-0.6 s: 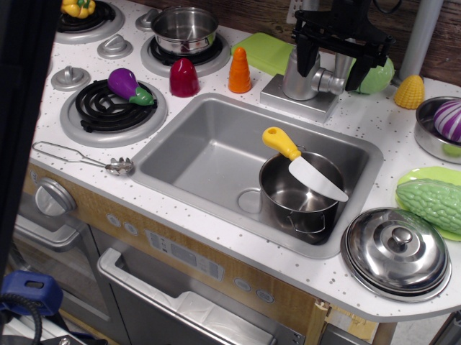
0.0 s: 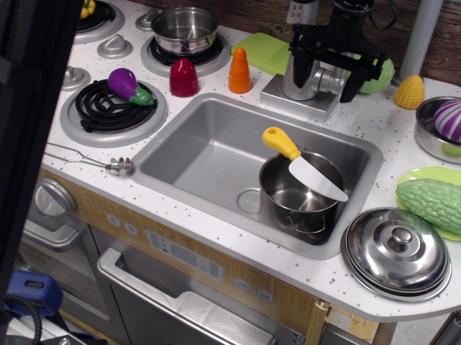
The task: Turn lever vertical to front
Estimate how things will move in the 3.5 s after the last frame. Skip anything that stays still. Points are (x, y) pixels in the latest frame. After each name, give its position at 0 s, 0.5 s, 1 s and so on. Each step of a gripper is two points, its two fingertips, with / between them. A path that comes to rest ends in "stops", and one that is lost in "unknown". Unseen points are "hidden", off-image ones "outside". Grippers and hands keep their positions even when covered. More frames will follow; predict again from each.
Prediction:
silver faucet lever: (339, 67) (339, 67) (339, 67) (339, 67) (335, 77) (330, 87) (328, 89) (327, 91)
black robot gripper: (299, 87)/(344, 101) (313, 68)/(357, 83) (327, 48)/(370, 65) (338, 44)/(367, 55) (333, 62)/(351, 68) (324, 83)/(338, 87) (321, 89)/(332, 92) (319, 93)/(327, 96)

